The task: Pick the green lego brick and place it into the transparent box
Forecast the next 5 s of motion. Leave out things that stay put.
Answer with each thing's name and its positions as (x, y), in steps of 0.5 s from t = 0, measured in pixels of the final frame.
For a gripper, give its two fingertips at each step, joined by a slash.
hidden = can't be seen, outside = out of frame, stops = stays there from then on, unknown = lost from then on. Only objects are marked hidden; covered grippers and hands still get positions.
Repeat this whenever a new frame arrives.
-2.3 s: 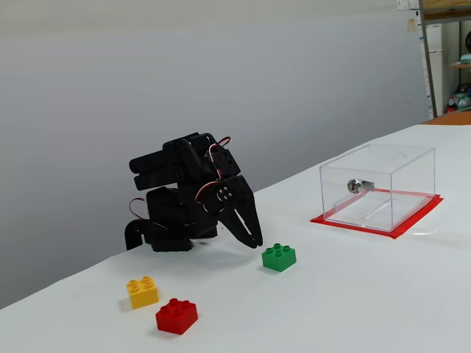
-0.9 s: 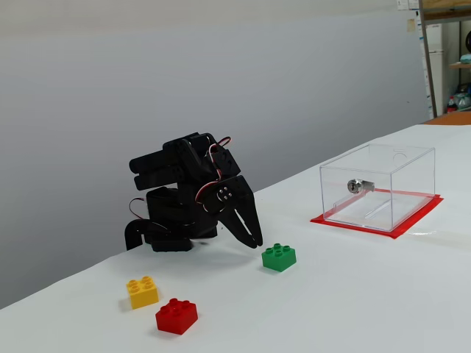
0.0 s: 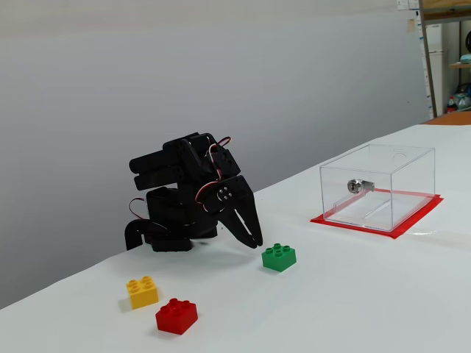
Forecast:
gripper: (258, 247)/(256, 248) (258, 247)/(256, 248) (267, 244)/(265, 245) (280, 218)/(279, 220) (278, 225)/(276, 226) (281, 225)/(261, 239) (281, 234)/(255, 253) (287, 242)/(261, 262) (290, 243)/(267, 263) (288, 248)/(266, 269) (288, 249)/(266, 270)

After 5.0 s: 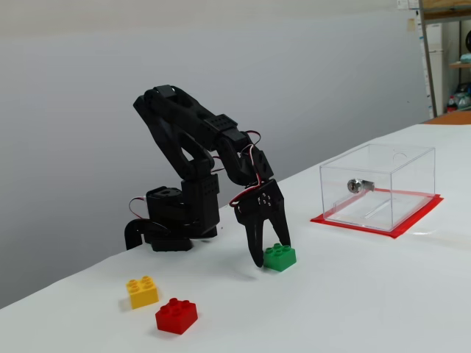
green lego brick: (279, 257) (279, 257) (282, 256) (286, 254) (297, 238) (321, 189) (337, 135) (351, 112) (367, 123) (377, 133) (377, 141)
gripper: (288, 249)/(266, 270) (288, 249)/(266, 270) (289, 252)/(272, 267) (289, 253)/(279, 261) (298, 245)/(288, 254) (321, 200)/(311, 208) (338, 151)/(334, 156) (344, 121)/(347, 125) (357, 132)/(364, 136) (357, 144)/(366, 147) (356, 151)/(365, 155)

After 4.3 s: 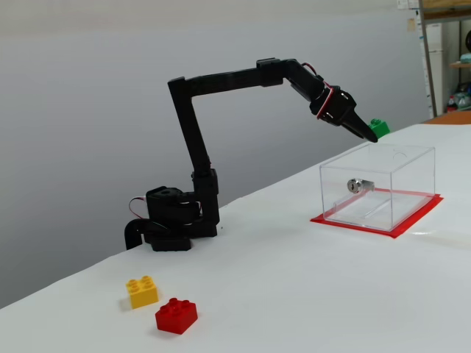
green lego brick: (377, 129) (377, 138) (380, 167) (385, 202) stops
gripper: (358, 139)/(367, 142) (357, 150)/(365, 153) (356, 151)/(365, 155) (356, 151)/(369, 156) (358, 141)/(358, 141) (354, 109)/(354, 109) (320, 119)/(320, 119) (278, 172)/(278, 172) (282, 198)/(282, 198) (280, 231)/(280, 231) (266, 244)/(266, 244)

